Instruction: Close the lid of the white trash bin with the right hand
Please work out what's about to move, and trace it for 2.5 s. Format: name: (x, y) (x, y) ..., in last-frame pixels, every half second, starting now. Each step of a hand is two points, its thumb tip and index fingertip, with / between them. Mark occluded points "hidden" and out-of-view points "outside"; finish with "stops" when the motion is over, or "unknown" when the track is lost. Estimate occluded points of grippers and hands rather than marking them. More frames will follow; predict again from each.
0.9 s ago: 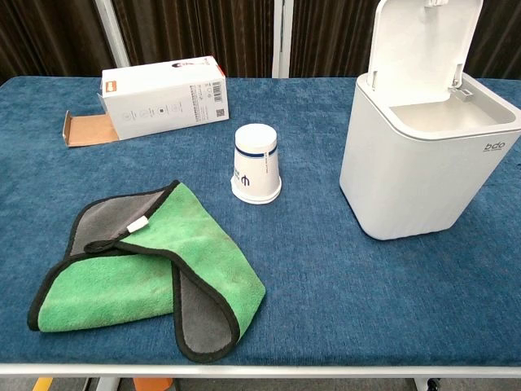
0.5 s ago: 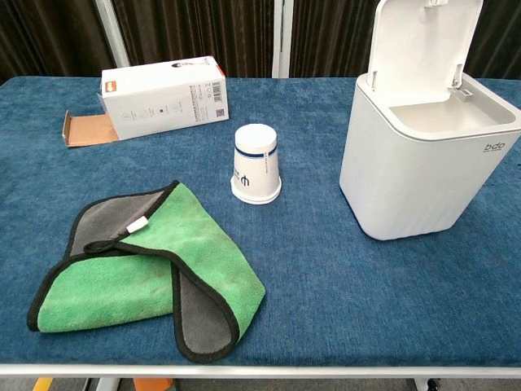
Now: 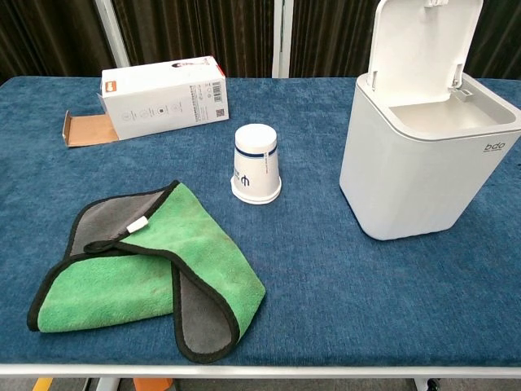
white trash bin lid: (422, 45) (422, 45) (421, 45) (431, 49) (438, 84) (435, 101)
black right robot hand: outside outside (472, 29)/(462, 7) (502, 47)/(467, 4) (470, 90)/(446, 42) (445, 112)/(432, 66)

